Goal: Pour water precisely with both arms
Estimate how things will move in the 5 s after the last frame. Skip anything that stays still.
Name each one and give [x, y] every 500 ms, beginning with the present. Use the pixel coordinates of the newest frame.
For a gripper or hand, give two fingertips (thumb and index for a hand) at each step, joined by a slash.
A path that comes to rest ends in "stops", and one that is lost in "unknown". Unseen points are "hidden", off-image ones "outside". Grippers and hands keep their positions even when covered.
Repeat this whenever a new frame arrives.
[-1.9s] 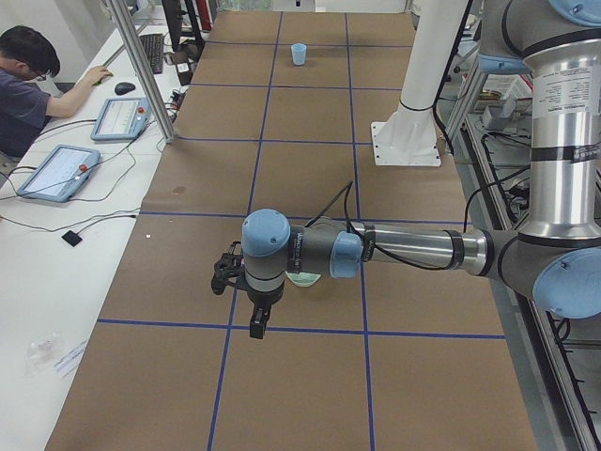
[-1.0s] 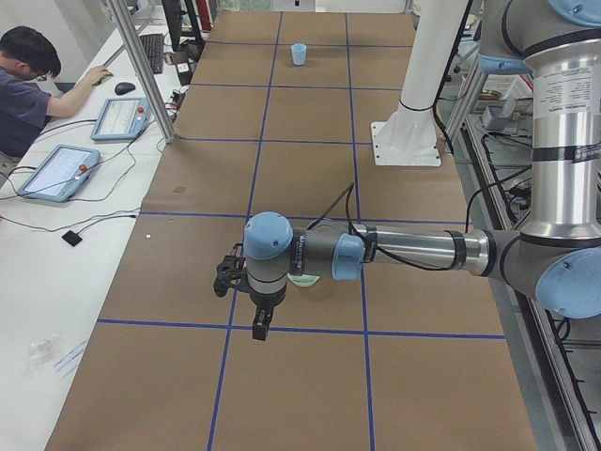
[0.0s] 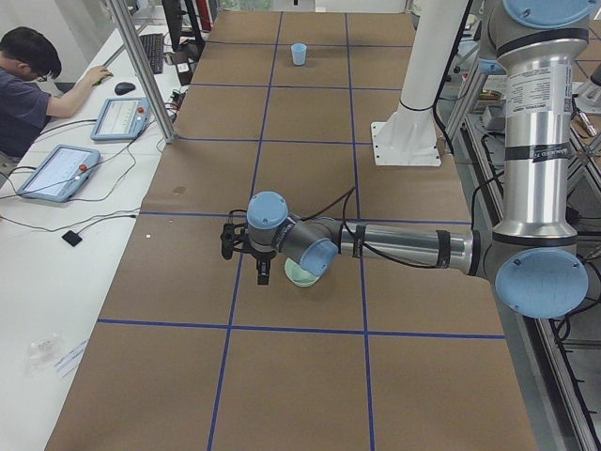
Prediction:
pale green bowl: [302, 272] [302, 272] [302, 272] [302, 272] hidden hidden hidden [273, 137] [279, 135] [283, 134] [284, 135]
robot's left gripper: [262, 279]/[263, 249] [280, 287]/[280, 260] [290, 290]/[292, 264] [300, 296]/[301, 270] [304, 286]/[304, 279] [303, 254]/[303, 253] [274, 178]/[274, 177] [281, 143]/[281, 142] [287, 146]/[287, 145] [288, 141]/[288, 140] [288, 145]/[285, 136]

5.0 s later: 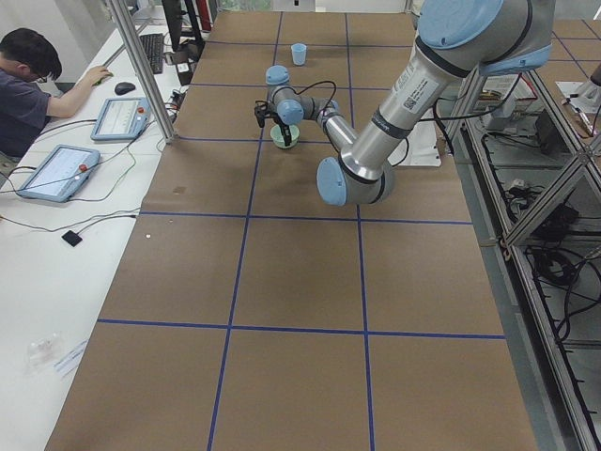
robot's left gripper: [288, 145]/[285, 136] [272, 131]/[267, 114] [269, 124]/[265, 108] [267, 125]/[264, 108] [268, 125]/[264, 108] [267, 125]/[264, 109] [268, 126]/[264, 109] stops
robot's right gripper: [299, 5]/outside [296, 2]/outside [305, 9]/outside [310, 25]/[314, 16] [311, 42]/[316, 32] [311, 52]/[317, 42] [308, 56]/[314, 46] [304, 57]/[310, 46] [303, 59]/[308, 47] [301, 63]/[306, 51] [301, 64]/[306, 52]

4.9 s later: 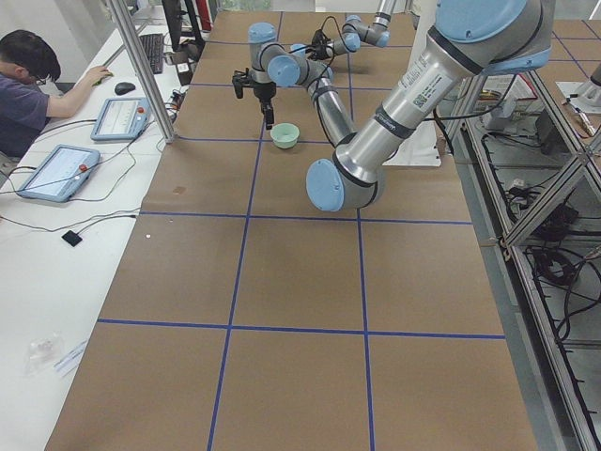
person's left hand: [103, 79]/[113, 74] [103, 79]/[113, 74] [103, 79]/[113, 74] [103, 79]/[113, 74] [101, 77]/[110, 71] [97, 75]/[105, 67] outside outside outside [58, 87]/[66, 92] [58, 87]/[66, 92]
robot's left gripper: [269, 130]/[265, 114] [269, 129]/[265, 113] [269, 129]/[265, 113] [269, 129]/[265, 113] [269, 130]/[265, 114] [269, 130]/[265, 114] [270, 130]/[266, 114] [270, 131]/[266, 116] [270, 133]/[266, 117] [266, 132]/[262, 115] [259, 148]/[260, 131]
robot's right gripper: [301, 64]/[306, 52] [301, 64]/[306, 52] [300, 62]/[305, 50] [299, 61]/[304, 50] [297, 60]/[301, 52] [295, 60]/[299, 52] [292, 58]/[297, 51] [290, 56]/[292, 49] [289, 60]/[287, 51] [291, 75]/[286, 67] [298, 90]/[291, 83]

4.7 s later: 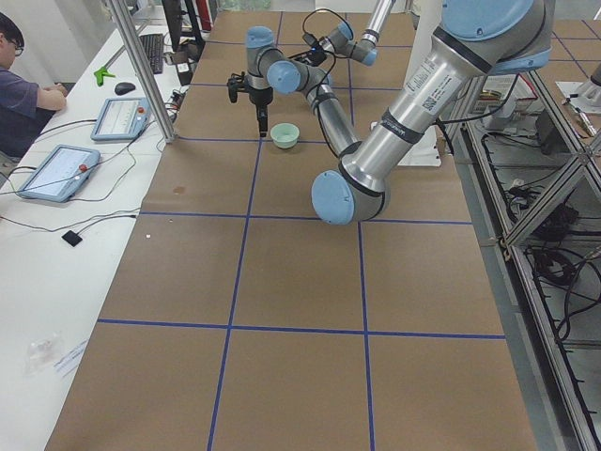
robot's left gripper: [263, 137]/[262, 120] [255, 156]/[258, 138] [253, 160]/[255, 142] [253, 161]/[255, 143] stops
robot's right gripper: [294, 82]/[288, 74] [302, 95]/[293, 88] [305, 103]/[294, 96] [304, 108]/[293, 100] [302, 109]/[290, 101] [304, 109]/[292, 102] [303, 113]/[291, 105] [302, 113]/[289, 106] [303, 108]/[289, 101] stops

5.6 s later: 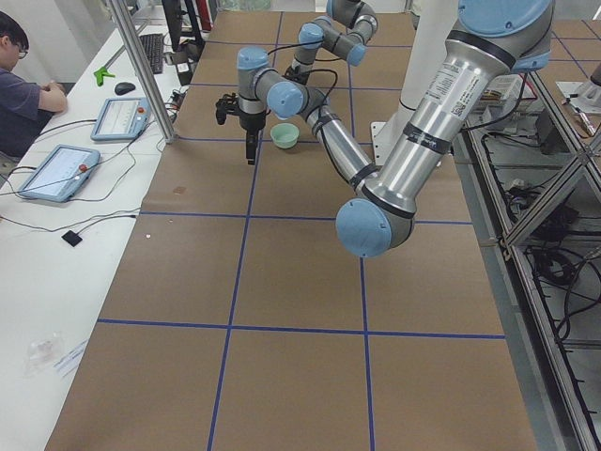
light blue cup: hidden [279, 72] [276, 61] [272, 40] [281, 44] [292, 52] [300, 59] [301, 62] stops
robot's right gripper: [297, 110]/[284, 103] [294, 98]/[284, 89] [285, 69]/[280, 58] [276, 50]/[279, 41] [285, 45]/[290, 36] [297, 60]/[301, 53] [301, 69]/[305, 61] [303, 71]/[306, 64] stops

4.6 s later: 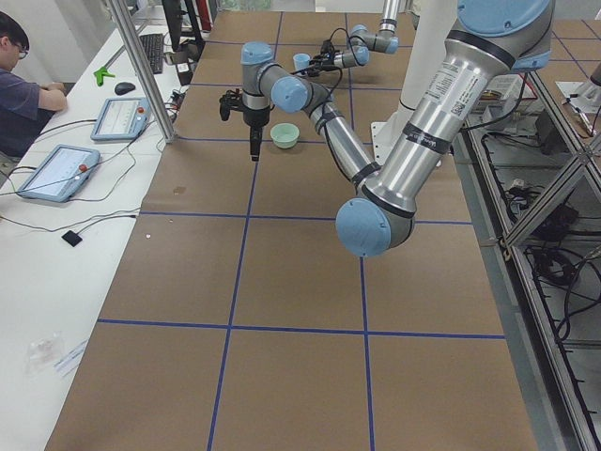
robot's left gripper: [255, 161]/[258, 142] [256, 161]/[258, 143] [256, 161]/[258, 143] [258, 159]/[259, 141] [260, 157]/[262, 139] [260, 156]/[262, 138] [269, 147]/[270, 128] [278, 139]/[277, 120] [285, 145]/[284, 128] [286, 149]/[285, 133] [286, 147]/[285, 137]
robot's right gripper: [303, 72]/[307, 64] [304, 73]/[308, 62] [305, 74]/[310, 63] [311, 70]/[314, 58] [315, 64]/[318, 53] [312, 49]/[315, 36] [300, 32]/[301, 17] [291, 15]/[289, 3] [288, 8]/outside stops

